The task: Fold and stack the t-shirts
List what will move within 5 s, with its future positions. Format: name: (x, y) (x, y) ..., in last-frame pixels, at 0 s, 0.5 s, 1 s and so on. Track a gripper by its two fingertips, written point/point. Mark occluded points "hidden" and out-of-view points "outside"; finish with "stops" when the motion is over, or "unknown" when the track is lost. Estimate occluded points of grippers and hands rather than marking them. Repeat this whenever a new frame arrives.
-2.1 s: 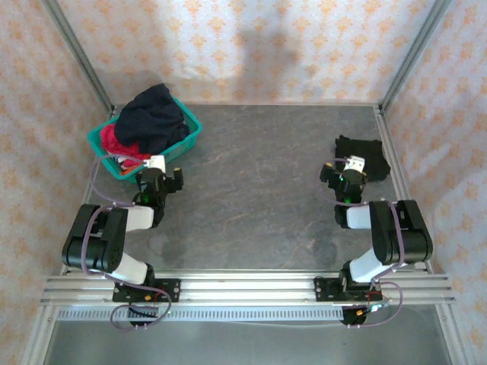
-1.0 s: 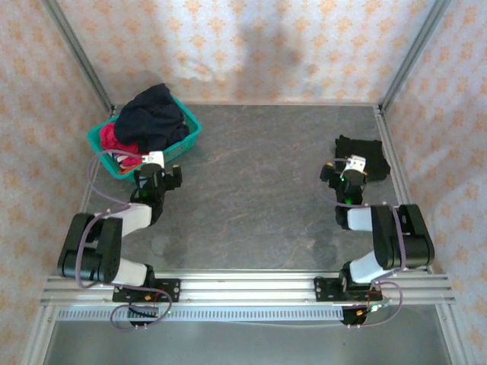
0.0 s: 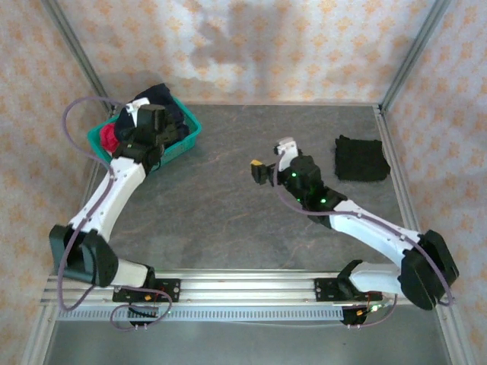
navy t-shirt: (151, 120) (151, 120) (153, 119) (157, 117) (163, 107) (177, 108) (226, 149) (252, 170) (248, 178) (247, 174) (248, 174)
robot's left gripper: (133, 132)/(163, 123) (137, 135)/(162, 124) (155, 137)/(156, 137) (146, 110)/(146, 110) (137, 56)/(137, 55) (158, 36)/(159, 36) (221, 63)/(221, 63) (237, 108)/(251, 107) (207, 145)/(236, 141) (231, 204)/(255, 195) (257, 208)/(258, 208)
robot's right gripper: (256, 161)/(283, 151) (218, 166)/(242, 151) (217, 165)/(241, 150) (218, 164)/(243, 151) (219, 165)/(243, 152) (220, 167)/(245, 155) (241, 166)/(268, 156) (266, 166)/(294, 163) (287, 163)/(312, 171) (272, 150)/(295, 156) (271, 147)/(273, 148)

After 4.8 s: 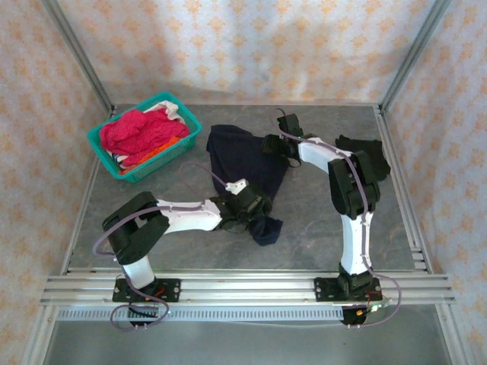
navy t-shirt: (247, 174) (249, 173) (270, 155) (274, 146) (262, 124) (255, 128) (260, 170) stops
robot's left gripper: (248, 211)/(266, 204) (254, 196)/(255, 196) (234, 154)/(235, 154) (219, 129)/(221, 129) (208, 114)/(209, 114) (201, 123)/(208, 123) (171, 169)/(200, 162) (171, 218)/(188, 207) (188, 219)/(198, 212) (194, 216)/(198, 214) (184, 199)/(184, 199)
robot's right gripper: (267, 146)/(285, 149) (277, 144)/(277, 144) (322, 119)/(322, 119) (336, 119)/(336, 119) (317, 96)/(317, 96) (311, 103)/(313, 103) (302, 133)/(329, 139) (309, 174)/(333, 183) (325, 184)/(343, 197) (324, 186)/(334, 195) (328, 181)/(329, 181)

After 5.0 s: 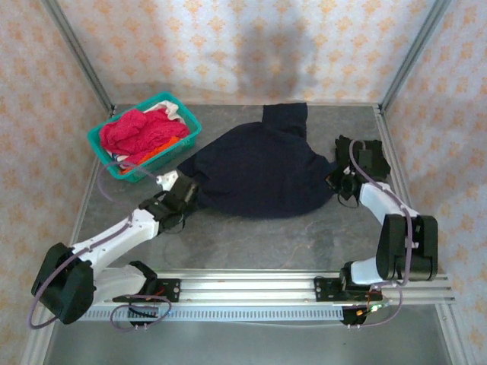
navy t-shirt: (259, 168) (253, 169) (250, 170) (249, 170) (249, 170) (247, 171) (247, 171) (249, 152) (246, 135) (248, 142) (248, 111)
robot's left gripper: (183, 198)/(184, 198) (139, 184)/(168, 178) (138, 206)/(160, 187) (148, 218)/(164, 198) (149, 217)/(160, 205) (155, 198)/(155, 198) (152, 191)/(152, 191) (141, 159)/(142, 158) (115, 91)/(115, 91) (129, 92)/(129, 92) (129, 48)/(129, 48)
robot's right gripper: (329, 181)/(329, 181) (337, 162)/(337, 162) (326, 172)/(327, 172) (310, 186)/(323, 197) (309, 186)/(321, 197) (312, 187)/(322, 197) (319, 197)/(323, 202) (326, 144)/(326, 144) (371, 85)/(371, 85) (366, 78)/(366, 78) (374, 33)/(374, 33)

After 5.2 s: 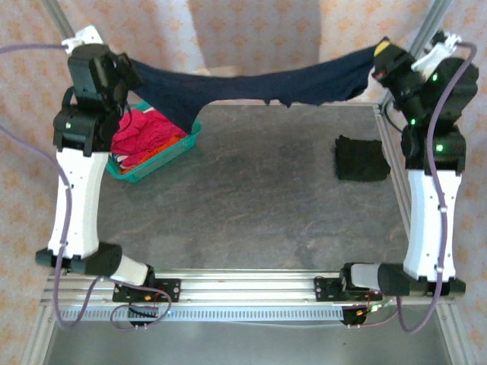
navy t-shirt: (247, 87) (256, 152) (253, 165) (253, 165) (253, 166) (253, 164) (271, 142) (275, 132) (270, 138) (282, 100) (270, 132)
robot's left gripper: (117, 61)/(118, 61) (157, 167)/(158, 167) (161, 183)/(161, 183) (164, 183)/(164, 183) (165, 179)/(165, 179) (164, 177)/(164, 177) (159, 123)/(159, 122) (153, 93)/(154, 93) (180, 86)/(180, 86) (176, 52)/(176, 52) (179, 134)/(179, 134)
robot's right gripper: (382, 47)/(382, 47) (335, 152)/(335, 152) (320, 149)/(336, 164) (302, 187)/(322, 197) (271, 214)/(287, 215) (289, 206)/(289, 206) (352, 130)/(352, 130) (393, 84)/(393, 84) (368, 72)/(369, 72) (392, 33)/(392, 33) (352, 135)/(352, 135)

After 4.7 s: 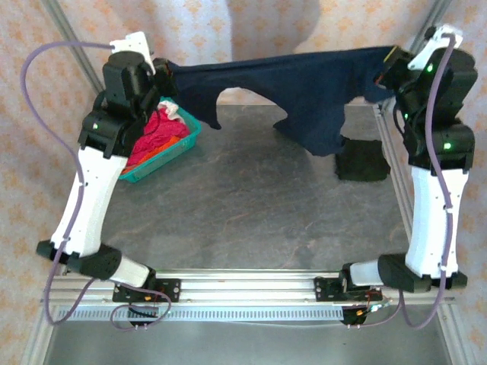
navy t-shirt: (289, 90) (258, 160) (255, 168) (253, 174) stops
teal basket of clothes: (145, 137) (145, 137) (145, 137) (144, 136) (141, 133) (137, 131) (137, 131) (135, 131) (120, 134) (114, 135) (114, 135)
robot's left gripper: (161, 65)/(162, 65) (179, 177)/(179, 177) (160, 185)/(187, 178) (188, 136)/(199, 134) (189, 117)/(198, 114) (165, 118)/(175, 114) (165, 111)/(174, 107) (191, 123)/(200, 121) (169, 112)/(178, 109) (166, 123)/(177, 119) (148, 173)/(161, 167)
robot's right gripper: (397, 51)/(397, 51) (334, 187)/(334, 187) (325, 212)/(325, 212) (322, 204)/(322, 204) stops

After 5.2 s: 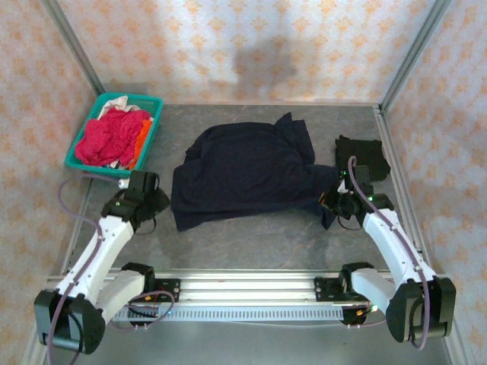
navy t-shirt: (253, 173) (253, 173) (253, 172) (253, 171) (258, 170) (262, 168) (255, 119) (248, 80) (252, 127) (239, 172) (240, 178)
robot's left gripper: (149, 207)/(161, 199) (171, 228)/(179, 220) (176, 226)/(182, 219) (183, 220)/(183, 219) (163, 180)/(163, 180) (131, 140)/(131, 139) (154, 114)/(154, 113) (102, 2)/(102, 2) (142, 145)/(142, 145) (155, 206)/(155, 206) (148, 212)/(148, 212)
robot's right gripper: (324, 201)/(324, 201) (323, 200)/(323, 200) (323, 200)/(323, 200) (323, 200)/(323, 200) (338, 159)/(338, 159) (368, 123)/(368, 123) (328, 101)/(328, 101) (363, 4)/(363, 4) (327, 126)/(327, 126) (314, 204)/(314, 204) (305, 237)/(305, 237)

